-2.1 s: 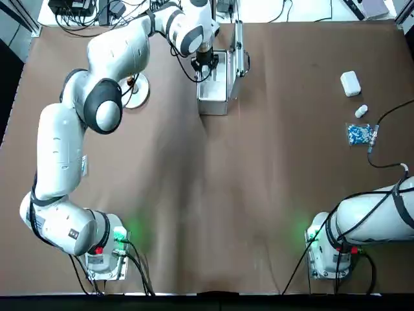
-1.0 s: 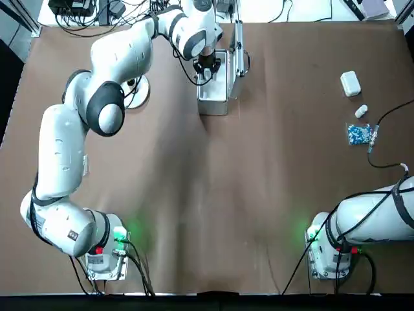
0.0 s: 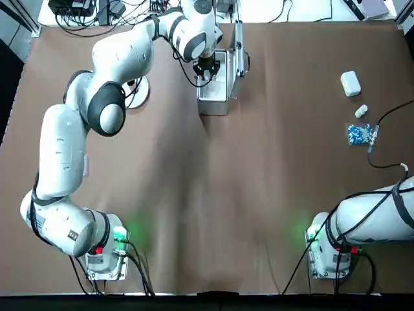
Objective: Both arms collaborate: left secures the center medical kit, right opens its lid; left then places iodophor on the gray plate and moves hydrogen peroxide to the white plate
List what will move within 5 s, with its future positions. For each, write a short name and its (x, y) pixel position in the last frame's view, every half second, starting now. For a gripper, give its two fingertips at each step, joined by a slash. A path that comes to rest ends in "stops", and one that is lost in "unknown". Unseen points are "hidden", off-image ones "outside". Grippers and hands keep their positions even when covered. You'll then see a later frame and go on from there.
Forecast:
small white hydrogen peroxide bottle with teal label: (206, 75) (206, 75) (206, 75) (203, 68) (199, 61) (194, 54) (170, 39) (138, 26) (111, 28) (93, 41) (89, 60)
left gripper: (201, 78)/(213, 76) (201, 78)/(212, 77) (202, 78)/(210, 77) (198, 72)/(207, 70) (194, 64)/(202, 61) (189, 56)/(198, 52) (164, 41)/(173, 36) (133, 28)/(141, 21) (107, 27)/(113, 19) (91, 36)/(92, 29) (86, 57)/(87, 49)

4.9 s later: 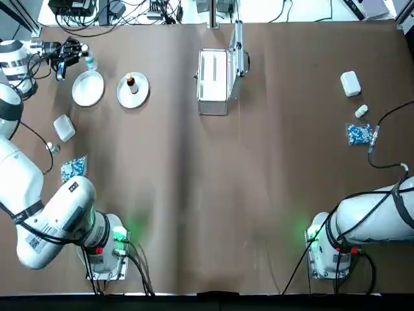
small white hydrogen peroxide bottle with teal label: (89, 58) (85, 73) (84, 78) (84, 81) (84, 83) (84, 86) stops
left gripper: (87, 54)/(87, 47) (82, 70)/(83, 63) (83, 76)/(82, 69) (83, 80)/(82, 71) (82, 82)/(82, 68) (81, 84)/(82, 66) (84, 79)/(88, 59) (92, 63)/(103, 45) (99, 49)/(115, 33) (101, 39)/(120, 27) (97, 29)/(116, 20)

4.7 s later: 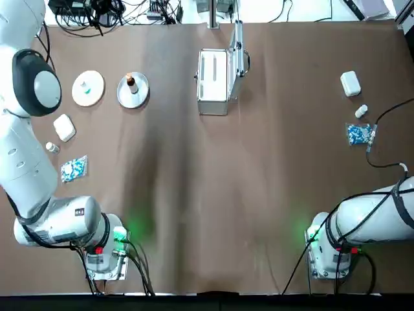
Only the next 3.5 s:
left gripper: (102, 36)/(122, 25) (94, 26)/(114, 18) (89, 21)/(109, 14) outside outside outside outside outside

